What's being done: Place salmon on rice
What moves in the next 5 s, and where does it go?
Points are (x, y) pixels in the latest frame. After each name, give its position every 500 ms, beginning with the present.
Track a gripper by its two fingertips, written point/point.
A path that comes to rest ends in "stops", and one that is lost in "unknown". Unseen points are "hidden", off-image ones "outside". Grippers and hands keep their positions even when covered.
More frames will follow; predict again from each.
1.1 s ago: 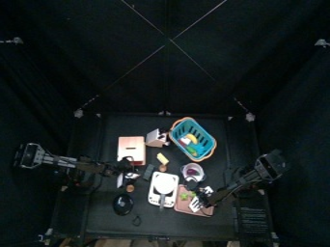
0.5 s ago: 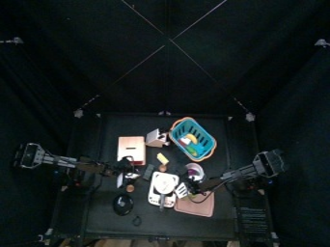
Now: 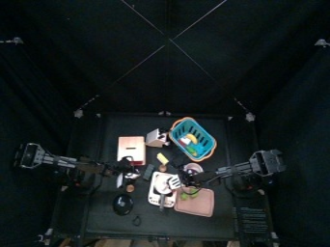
white slotted spatula: (178, 181) (175, 178) (174, 175) (170, 177) (166, 184) (166, 181) (167, 179) stops
salmon piece: hidden (171, 186) (167, 183) (164, 184) (161, 190) (161, 188) stops
robot's left gripper: (139, 173)/(138, 184) (139, 173)/(138, 184) (138, 170)/(138, 180) (132, 157)/(133, 167) stops
robot's right gripper: (166, 182)/(172, 179) (164, 177)/(170, 175) (164, 175)/(170, 176) (162, 178)/(168, 180) (161, 179)/(168, 182) (162, 177)/(168, 181) stops

